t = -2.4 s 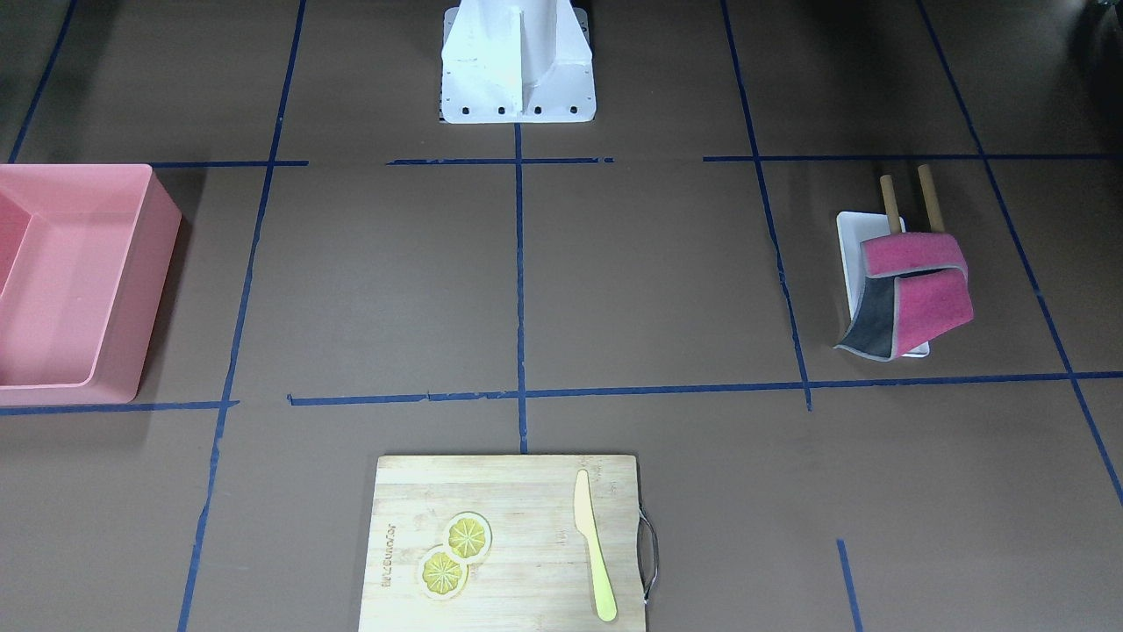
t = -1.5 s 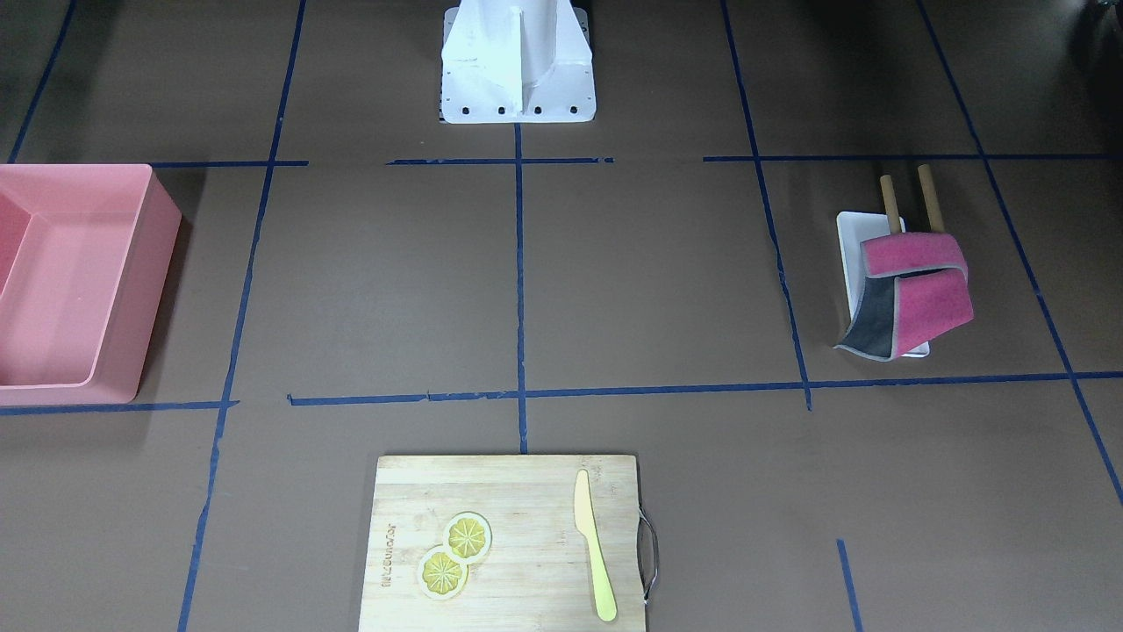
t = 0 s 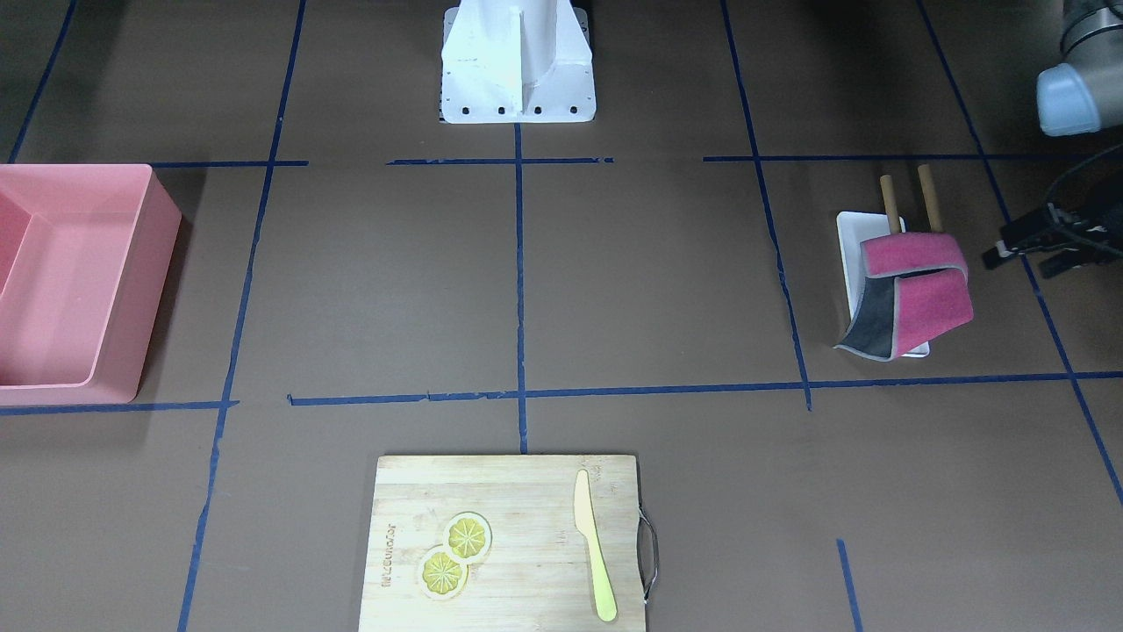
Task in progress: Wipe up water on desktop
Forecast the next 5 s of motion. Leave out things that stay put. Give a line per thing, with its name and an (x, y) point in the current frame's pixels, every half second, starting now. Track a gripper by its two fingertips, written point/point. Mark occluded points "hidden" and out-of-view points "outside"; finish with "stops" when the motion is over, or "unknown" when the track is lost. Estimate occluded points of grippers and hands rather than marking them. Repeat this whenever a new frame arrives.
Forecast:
pink and grey cloth: (911, 297) (911, 297) (911, 297) (911, 297) (911, 297) (911, 296) (913, 295) (914, 295) (900, 273) (881, 243) (861, 213)
robot's left gripper: (1039, 273)/(986, 265) (996, 270)/(945, 262) (986, 268)/(940, 261) (972, 268)/(940, 264) (962, 268)/(946, 266) (957, 268)/(951, 267) (955, 267)/(954, 267) (960, 266)/(959, 266) (965, 259)/(965, 259) (968, 217)/(967, 217) (935, 161)/(934, 161)

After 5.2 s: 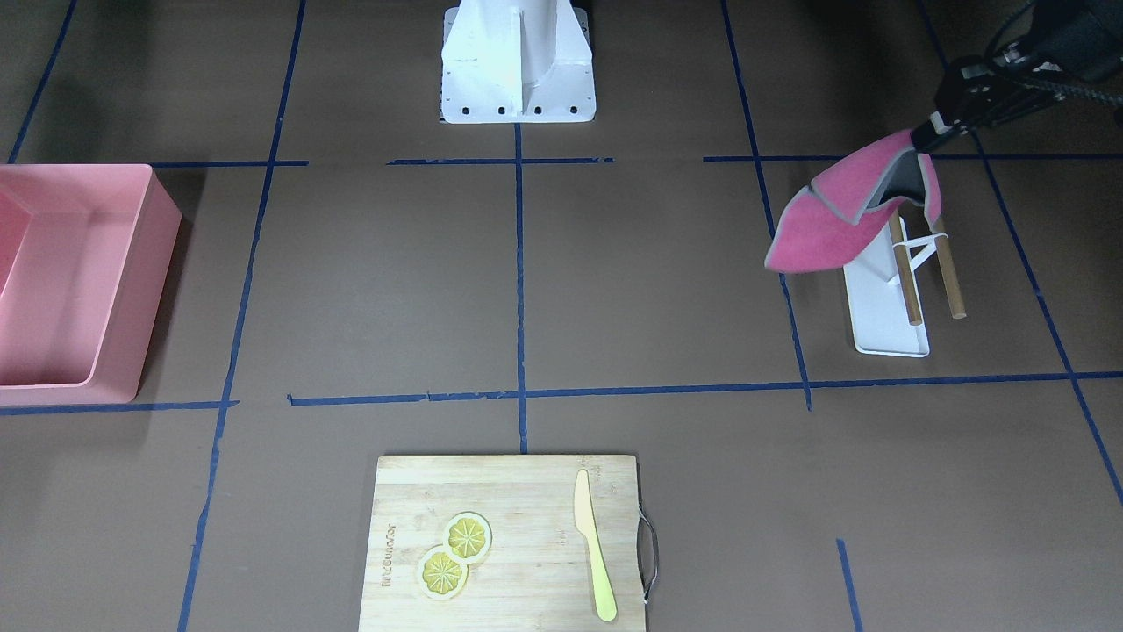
pink and grey cloth: (854, 202) (766, 213) (678, 224) (600, 239) (563, 262) (535, 251) (507, 239) (493, 229) (491, 221) (493, 216) (500, 214)
robot's left gripper: (918, 148)/(917, 148) (788, 144)/(787, 145) (689, 184)/(688, 184) (612, 207)/(612, 207) (560, 206)/(558, 206) (523, 203)/(522, 204) (500, 192)/(499, 193) (480, 173)/(479, 174) stops
robot's right gripper: outside outside (246, 269)/(178, 314) (444, 214)/(384, 261) (487, 179)/(431, 229) (501, 169)/(447, 220) (507, 167)/(453, 217) (512, 166)/(458, 216) (512, 168)/(459, 217) (510, 181)/(480, 209) (498, 195)/(497, 196)

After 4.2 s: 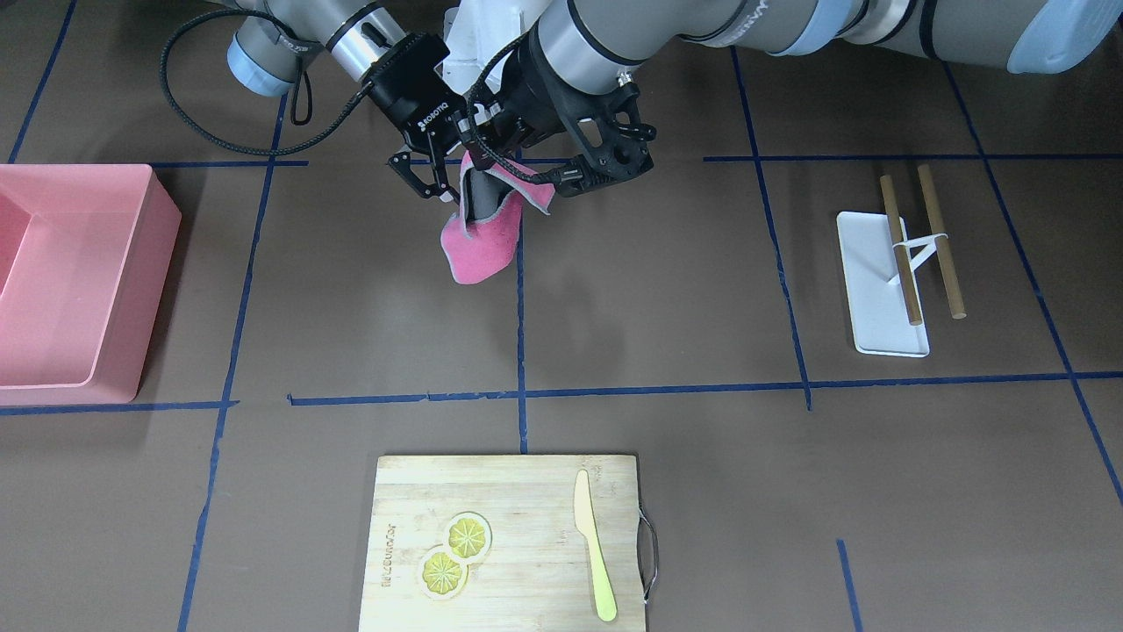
pink and grey cloth: (490, 218) (496, 216) (492, 217) (468, 225) (459, 211) (458, 185) (432, 178) (405, 171) (380, 176) (362, 241) (344, 306)
robot's left gripper: (474, 164)/(473, 165) (476, 165)/(475, 166) (477, 166)/(476, 166) (500, 161)/(460, 168) (533, 151)/(462, 162) (622, 176)/(556, 191) (739, 190)/(674, 194) (870, 216)/(799, 218) (1001, 213)/(925, 215) (1046, 206)/(971, 207) (1049, 205)/(973, 207)
robot's right gripper: (513, 169)/(463, 215) (502, 192)/(493, 201) (498, 194)/(497, 195) (498, 193)/(497, 194) (494, 188)/(493, 189) (475, 143)/(474, 145) (425, 104)/(424, 105) (386, 92)/(385, 92) (392, 138)/(390, 138) (378, 234)/(377, 234) (295, 321)/(293, 320)

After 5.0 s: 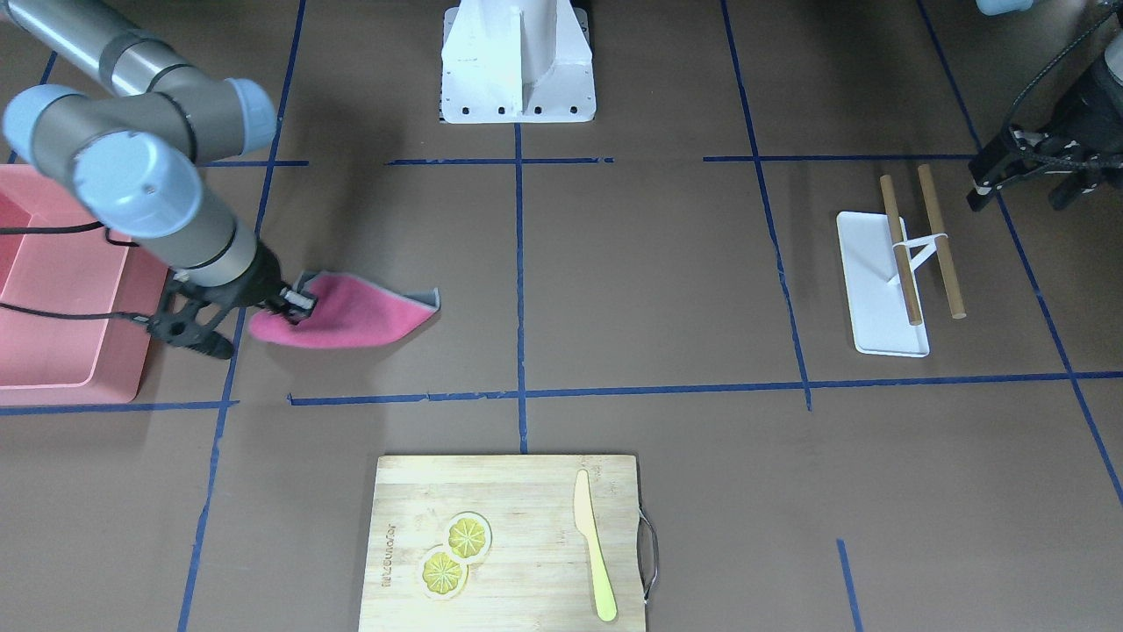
pink and grey cloth: (342, 311) (324, 327) (309, 339) (357, 256) (399, 184) (388, 220) (377, 256) (345, 286) (309, 315) (228, 318) (118, 304)
robot's left gripper: (1049, 205)/(973, 207) (1062, 208)/(987, 211) outside/(1103, 238) outside outside stops
robot's right gripper: (288, 325)/(286, 325) (237, 352)/(236, 351) (300, 305)/(298, 305) (374, 201)/(373, 201) (422, 126)/(421, 126) (412, 183)/(411, 183) (374, 252)/(372, 251) (322, 296)/(321, 295) (281, 320)/(280, 319) (208, 293)/(207, 293) outside

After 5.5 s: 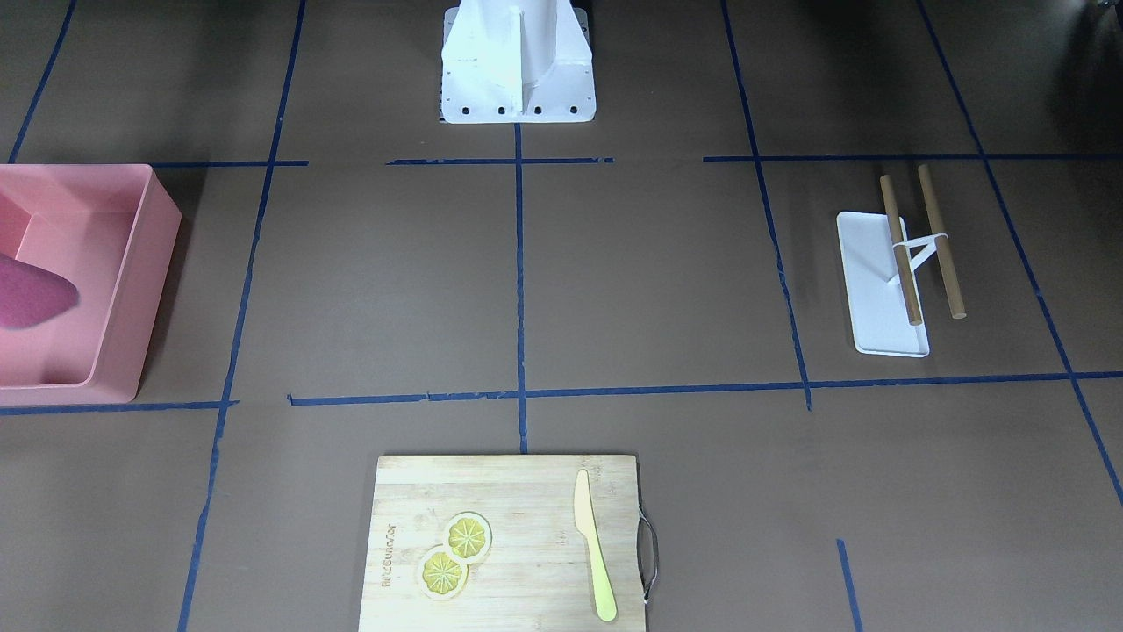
pink and grey cloth: (18, 291) (47, 297) (66, 300) stops

